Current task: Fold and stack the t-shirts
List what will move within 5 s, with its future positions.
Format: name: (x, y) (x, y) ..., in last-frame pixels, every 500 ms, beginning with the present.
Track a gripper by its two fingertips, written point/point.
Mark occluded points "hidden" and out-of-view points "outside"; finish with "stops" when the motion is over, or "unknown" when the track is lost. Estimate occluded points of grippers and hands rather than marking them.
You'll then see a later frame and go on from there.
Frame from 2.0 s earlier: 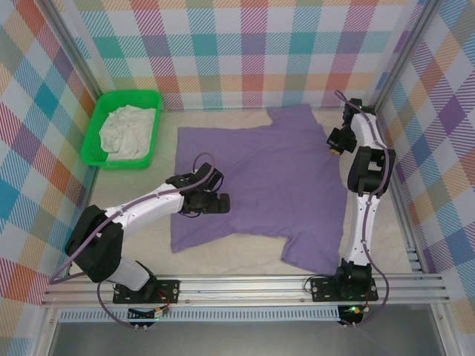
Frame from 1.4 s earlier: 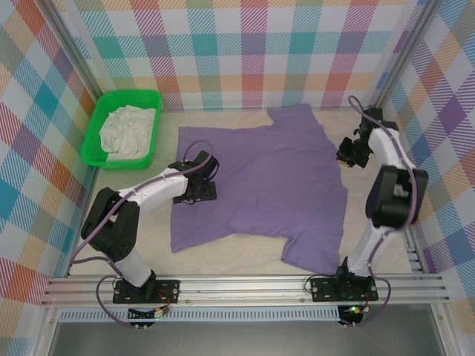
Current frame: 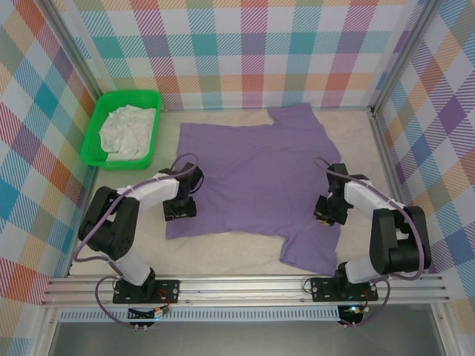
purple t-shirt: (266, 182) (265, 177) (263, 168) (262, 168) (262, 168) (262, 168) (264, 177) (264, 185) stops
robot's left gripper: (173, 218)/(187, 216) (175, 203)/(187, 201) (175, 190)/(185, 189) (177, 168)/(185, 167) (189, 148)/(202, 144) (194, 149)/(204, 146) (191, 164)/(199, 162) (193, 171)/(200, 169) (183, 154)/(193, 151) (176, 146)/(184, 144) (176, 149)/(184, 147)
robot's right gripper: (321, 221)/(322, 221) (319, 213)/(321, 214) (319, 188)/(321, 188) (318, 170)/(321, 171) (311, 140)/(313, 141) (309, 148)/(310, 149) (314, 162)/(315, 162) (317, 169)/(317, 169) (321, 164)/(324, 165) (320, 178)/(323, 180) (320, 183)/(323, 185)

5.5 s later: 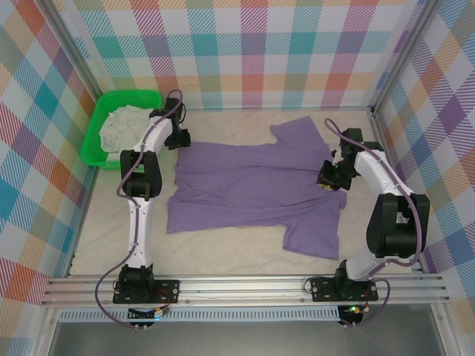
robot's left gripper: (178, 148)/(186, 147) (181, 148)/(181, 148) (191, 149)/(191, 149) (189, 148)/(189, 148) (187, 153)/(187, 153) (183, 157)/(183, 157) (179, 168)/(179, 168) (179, 165)/(179, 165) stops
robot's right gripper: (320, 184)/(323, 186) (318, 184)/(323, 186) (318, 142)/(327, 145) (317, 142)/(329, 146) (320, 148)/(321, 148) (307, 157)/(308, 157) (295, 179)/(302, 181) (315, 149)/(325, 153) (319, 153)/(329, 158) (320, 158)/(327, 161) (324, 159)/(324, 160)

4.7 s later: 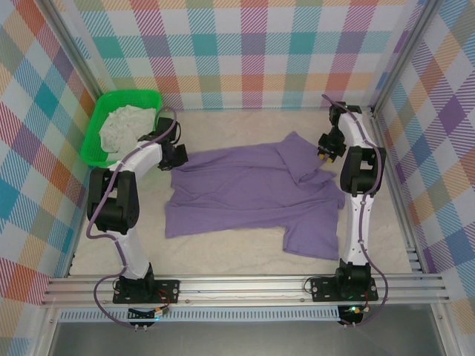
purple t-shirt: (263, 191) (262, 176) (261, 160) (259, 145) (278, 211) (271, 245) (249, 208) (247, 181) (247, 167) (246, 169) (246, 174)
robot's left gripper: (179, 162)/(180, 162) (181, 156)/(181, 156) (169, 112)/(169, 112) (133, 96)/(133, 96) (40, 164)/(40, 164) (37, 149)/(38, 149) (131, 111)/(131, 111) (177, 115)/(177, 115) (175, 104)/(175, 104) (172, 112)/(172, 112) (171, 117)/(171, 117)
robot's right gripper: (322, 159)/(326, 161) (321, 157)/(321, 158) (339, 102)/(339, 102) (386, 71)/(387, 71) outside outside (325, 63)/(325, 63) (309, 89)/(310, 89) (312, 93)/(312, 93) (314, 99)/(314, 99) (314, 121)/(314, 121)

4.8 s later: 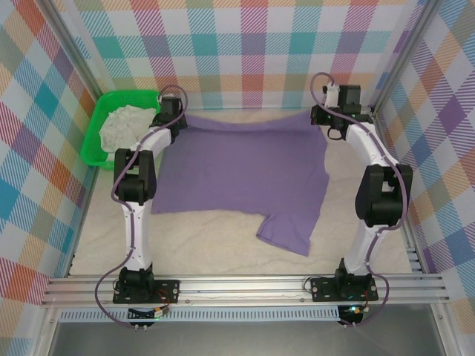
robot's left gripper: (172, 118)/(172, 118) (170, 120)/(170, 120) (162, 132)/(173, 129) (159, 129)/(181, 123) (167, 114)/(190, 108) (172, 126)/(195, 119) (177, 148)/(199, 142) (177, 150)/(200, 145) (177, 152)/(200, 147) (178, 157)/(201, 151) (171, 163)/(195, 157)
robot's right gripper: (313, 112)/(314, 112) (311, 133)/(312, 133) (298, 158)/(299, 158) (295, 180)/(295, 180) (290, 184)/(300, 187) (292, 155)/(303, 157) (288, 149)/(296, 151) (288, 152)/(288, 153) (277, 152)/(278, 152) (255, 168)/(262, 169) (277, 171)/(286, 172)

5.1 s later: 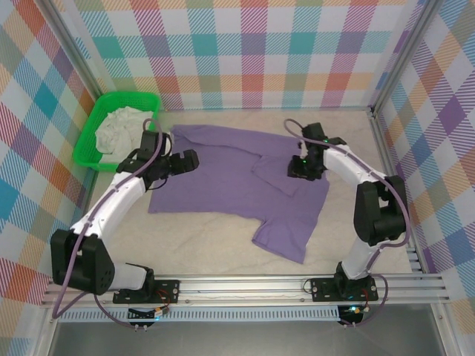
purple t-shirt: (243, 179) (243, 179) (261, 177) (266, 174) (266, 174) (265, 174) (264, 175) (264, 174) (261, 174) stops
robot's left gripper: (169, 166)/(194, 160) (169, 166)/(193, 160) (164, 180)/(188, 173) (161, 216)/(179, 207) (171, 225)/(183, 217) (173, 226)/(182, 221) (178, 220)/(179, 220) (179, 208)/(179, 208) (170, 201)/(170, 201) stops
robot's right gripper: (291, 175)/(299, 177) (309, 188)/(315, 191) (326, 178)/(332, 181) (327, 172)/(334, 175) (317, 161)/(325, 164) (316, 166)/(324, 169) (315, 165)/(324, 168) (303, 149)/(316, 140) (309, 218)/(312, 201) (315, 250)/(312, 235) (313, 251)/(310, 238)

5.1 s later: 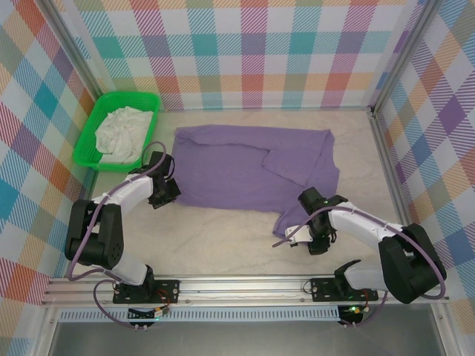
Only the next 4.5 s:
purple t-shirt: (260, 173) (260, 173) (261, 175) (258, 170) (256, 166) (255, 162) stops
robot's left gripper: (169, 199)/(169, 199) (170, 199)/(170, 199) (170, 208)/(170, 208) (168, 198)/(169, 198) (169, 183)/(169, 183) (169, 172)/(170, 172) (171, 176)/(171, 176) (165, 185)/(176, 179) (154, 181)/(173, 170) (163, 171)/(171, 168)
robot's right gripper: (313, 250)/(310, 239) (312, 243)/(312, 243) (319, 237)/(319, 237) (316, 194)/(316, 194) (316, 166)/(316, 166) (314, 152)/(314, 152) (313, 150)/(313, 150) (311, 146)/(316, 141) (316, 135)/(323, 135) (306, 182)/(309, 183)

